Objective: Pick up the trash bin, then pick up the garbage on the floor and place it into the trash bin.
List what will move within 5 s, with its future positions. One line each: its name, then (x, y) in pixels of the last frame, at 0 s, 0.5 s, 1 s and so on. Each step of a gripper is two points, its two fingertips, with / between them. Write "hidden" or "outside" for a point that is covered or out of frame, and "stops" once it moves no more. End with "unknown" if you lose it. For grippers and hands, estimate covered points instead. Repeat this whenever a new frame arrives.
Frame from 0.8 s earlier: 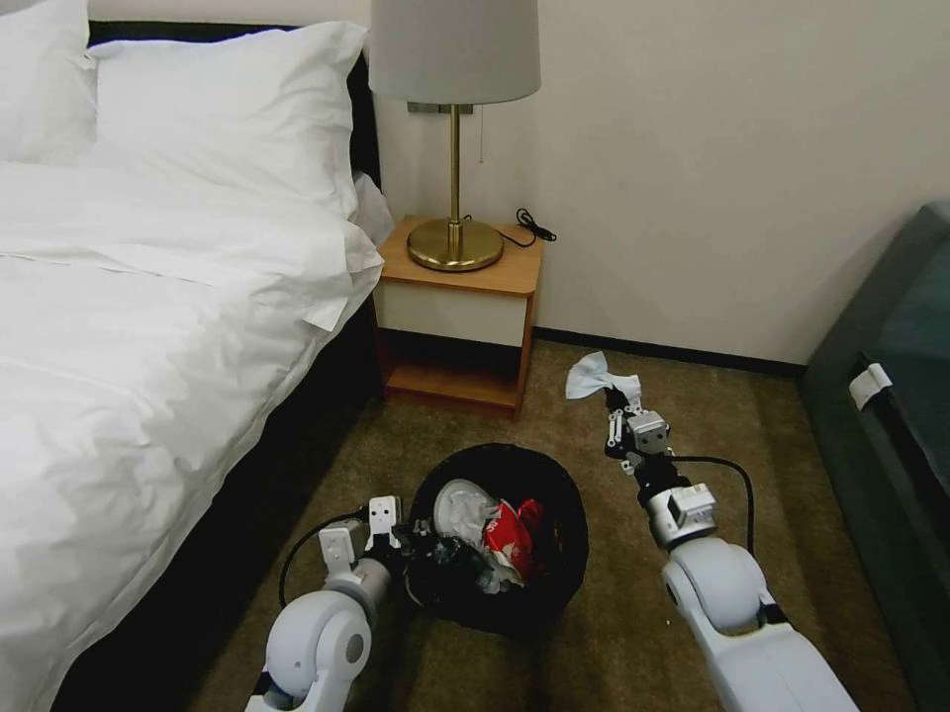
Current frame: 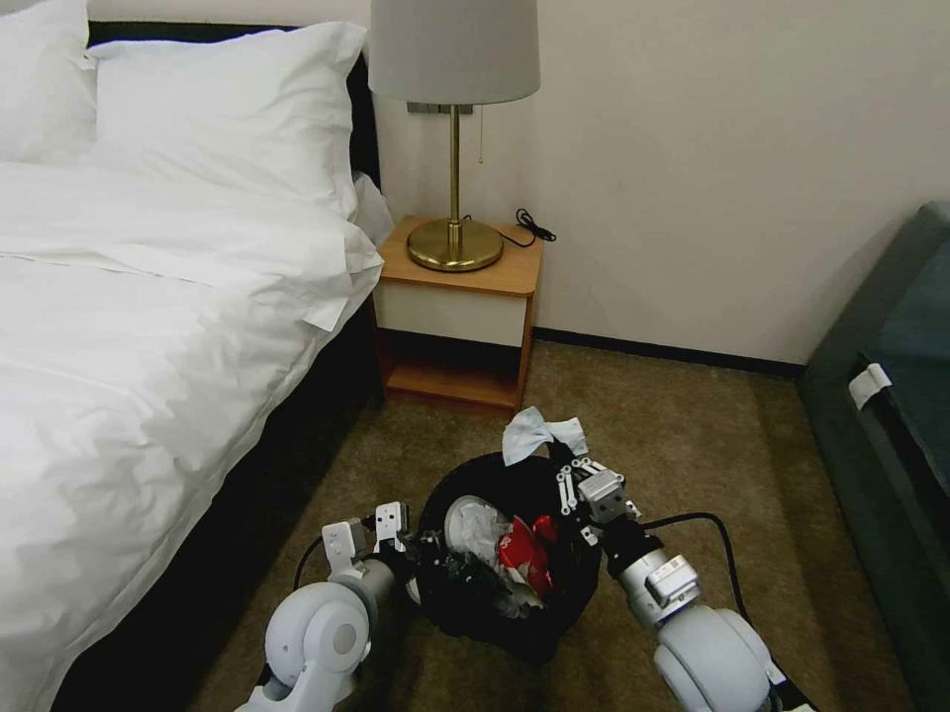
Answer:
black lined trash bin: (508, 553) (502, 550) (497, 541) (496, 540) (496, 546) (494, 543) (490, 539) (489, 539) (490, 543) (473, 538) (456, 515)
crumpled white tissue: (542, 436) (515, 457) (496, 475) (499, 478) (497, 461) (491, 473) (486, 496) (482, 515) (478, 531) (463, 528) (447, 504)
robot's left gripper: (441, 528)/(441, 528) (437, 526)/(437, 526) (430, 522)/(430, 522) (428, 522)/(429, 522) (427, 525)/(428, 525) (428, 523)/(428, 523) (422, 518)/(422, 518) (421, 523)/(422, 523) (423, 526)/(423, 526) (404, 519)/(405, 519) (388, 499)/(389, 499)
robot's right gripper: (543, 438)/(543, 438) (519, 457)/(518, 457) (501, 477)/(501, 477) (503, 480)/(503, 480) (513, 467)/(496, 477) (532, 459)/(483, 488) (537, 457)/(479, 493) (538, 429)/(478, 466) (583, 366)/(513, 404) (671, 368)/(594, 388) (716, 400)/(638, 402)

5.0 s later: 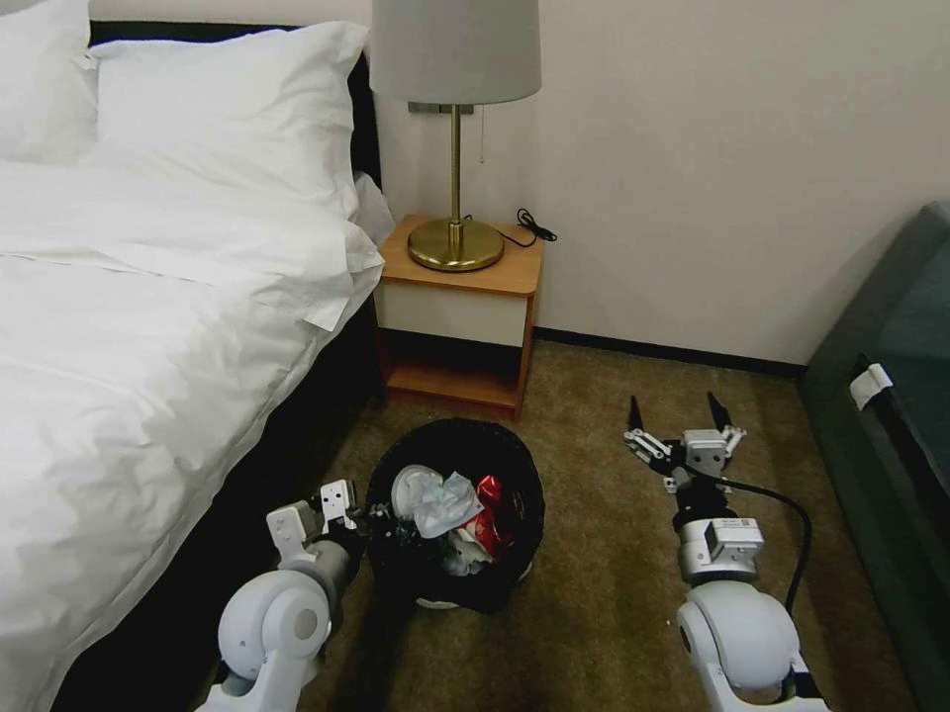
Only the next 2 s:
black lined trash bin: (456, 515) (453, 506) (460, 511) (472, 523) (479, 534)
crumpled white tissue: (447, 504) (445, 496) (452, 501) (463, 515) (469, 525)
robot's left gripper: (388, 499)/(389, 499) (386, 491)/(387, 491) (391, 495)/(391, 495) (406, 513)/(406, 512) (410, 520)/(410, 520)
robot's right gripper: (716, 400)/(638, 402) (734, 432)/(657, 424) (743, 436)/(665, 429) (754, 432)/(675, 423) (754, 431)/(675, 423)

